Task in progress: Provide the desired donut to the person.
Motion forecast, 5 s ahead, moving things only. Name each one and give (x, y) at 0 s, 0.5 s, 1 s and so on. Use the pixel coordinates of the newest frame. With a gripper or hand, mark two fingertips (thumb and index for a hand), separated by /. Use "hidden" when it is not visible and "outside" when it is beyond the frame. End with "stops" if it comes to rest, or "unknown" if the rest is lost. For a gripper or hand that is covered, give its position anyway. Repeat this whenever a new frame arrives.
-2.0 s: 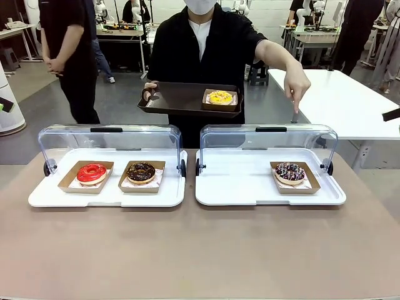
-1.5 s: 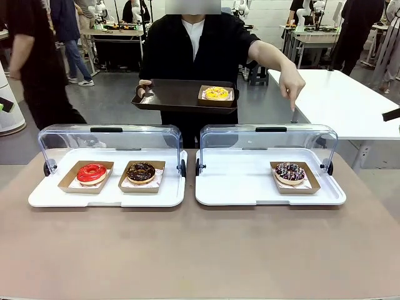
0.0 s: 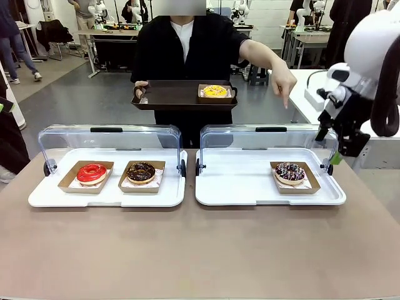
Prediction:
dark serving tray: (184, 95) (188, 95) (190, 94) stops
yellow donut in paper box: (215, 94) (219, 94) (220, 93) (222, 92) (224, 93) (224, 94) stops
hand on the left: (148, 84)/(140, 97) (152, 83)/(145, 96) (154, 82)/(147, 95) (156, 81)/(149, 95) stops
hand on the right: (277, 94)/(286, 108) (281, 96)/(289, 111) (281, 97)/(288, 112) (282, 96)/(289, 112) (283, 97)/(290, 113) stops
robot's right gripper: (318, 141)/(332, 162) (325, 156)/(339, 178) (323, 155)/(337, 177) (328, 170)/(338, 191) (317, 173)/(325, 193) (311, 173)/(317, 191) (309, 174)/(316, 191) (309, 176)/(316, 194) (311, 179)/(317, 197) (309, 186)/(312, 196) (309, 187)/(311, 193)

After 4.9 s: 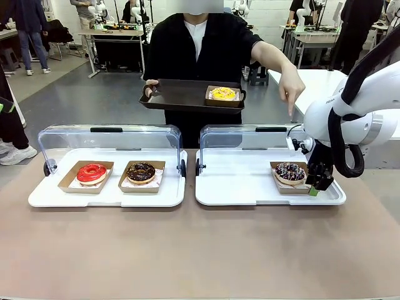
sprinkled chocolate donut in paper box: (293, 176) (294, 175) (296, 174) (308, 161) (317, 134) (317, 112) (314, 103) (315, 103) (315, 103) (315, 103) (306, 103)
dark serving tray: (192, 96) (192, 96) (193, 95) (193, 96) (194, 97) (195, 96) (196, 96) (199, 103) (202, 109) stops
yellow donut in paper box: (223, 96) (223, 96) (223, 94) (224, 95) (225, 96) (226, 95) (227, 95) (234, 101) (240, 107) stops
hand on the left: (157, 82)/(149, 96) (157, 82)/(149, 96) (157, 82)/(149, 96) (158, 83)/(150, 97) (158, 84)/(150, 97) (157, 85)/(150, 97) (156, 86)/(150, 98) (152, 91)/(147, 104) (149, 96)/(146, 110) stops
hand on the right: (283, 99)/(290, 116) (283, 99)/(289, 115) (279, 96)/(283, 104) (253, 88)/(257, 100) (241, 87)/(245, 99) (240, 87)/(244, 98) (241, 87)/(246, 98) (247, 91)/(253, 103) (253, 95)/(260, 108) stops
robot's right gripper: (309, 184)/(312, 195) (310, 190)/(310, 191) (312, 185)/(312, 185) (328, 170)/(328, 170) (344, 147)/(344, 148) (338, 110)/(338, 111) stops

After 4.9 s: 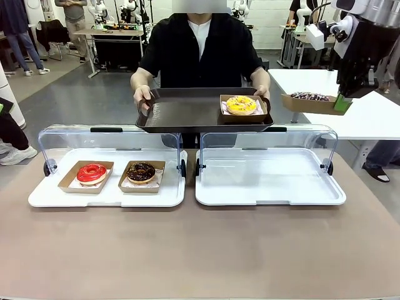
sprinkled chocolate donut in paper box: (315, 103) (271, 100) (227, 97) (189, 95) (176, 100) (177, 111) (181, 111) (178, 111) (178, 109) (176, 107) (173, 107)
dark serving tray: (204, 111) (204, 111) (204, 111) (204, 111) (204, 111) (204, 112) (204, 113) (202, 112) (201, 110) (199, 108) (196, 109)
yellow donut in paper box: (242, 108) (242, 108) (242, 108) (242, 108) (242, 109) (242, 111) (242, 112) (241, 111) (240, 109) (237, 107) (234, 107)
hand on the left: (149, 98)/(146, 112) (149, 98)/(146, 112) (149, 98)/(146, 112) (149, 97)/(146, 112) (149, 97)/(146, 112) (150, 99)/(147, 113) (149, 100)/(146, 114) (146, 98)/(143, 112) (146, 96)/(142, 111) (144, 95)/(140, 109) (141, 96)/(137, 110)
hand on the right: (255, 94)/(263, 109) (255, 94)/(263, 109) (255, 94)/(263, 109) (255, 94)/(263, 109) (256, 95)/(264, 109) (256, 97)/(264, 111) (256, 98)/(264, 112) (252, 97)/(262, 111) (252, 96)/(261, 109) (249, 94)/(259, 108) (247, 94)/(256, 108)
robot's right gripper: (338, 108)/(338, 109) (301, 101)/(301, 101) (240, 93)/(240, 93) (203, 100)/(203, 101) (190, 106)/(190, 107) (192, 118)/(192, 119) (195, 118)/(195, 122) (194, 113)/(195, 123) (194, 105)/(195, 123) (196, 103)/(197, 121) (240, 87)/(248, 102)

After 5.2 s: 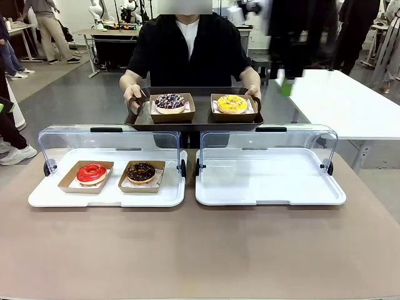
sprinkled chocolate donut in paper box: (171, 107) (179, 92) (213, 87) (253, 85) (286, 84) (316, 84) (337, 93) (346, 102) (347, 108) stops
dark serving tray: (194, 109) (200, 95) (229, 90) (265, 86) (290, 84) (310, 83) (328, 92) (338, 100) (339, 106) stops
yellow donut in paper box: (233, 107) (237, 92) (258, 85) (284, 79) (299, 75) (310, 74) (323, 82) (329, 90) (331, 96) stops
hand on the left: (139, 96)/(136, 110) (148, 85)/(144, 98) (182, 83)/(182, 95) (223, 84)/(228, 94) (261, 86)/(268, 94) (303, 91)/(307, 95) (335, 102)/(332, 107) (346, 112)/(344, 117) (349, 118)/(353, 124) stops
hand on the right: (246, 94)/(255, 108) (242, 80)/(255, 92) (253, 74)/(265, 83) (269, 70)/(278, 75) (278, 67)/(285, 70) (285, 69)/(289, 72) (300, 77)/(298, 84) (309, 85)/(306, 89) (309, 88)/(313, 91) stops
robot's right gripper: (275, 80)/(286, 95) (327, 99)/(338, 118) (336, 108)/(346, 127) (336, 108)/(345, 127) (336, 108)/(345, 127) (336, 108)/(345, 127) (343, 100)/(350, 115) (378, 103)/(387, 118) outside (397, 118)/outside outside

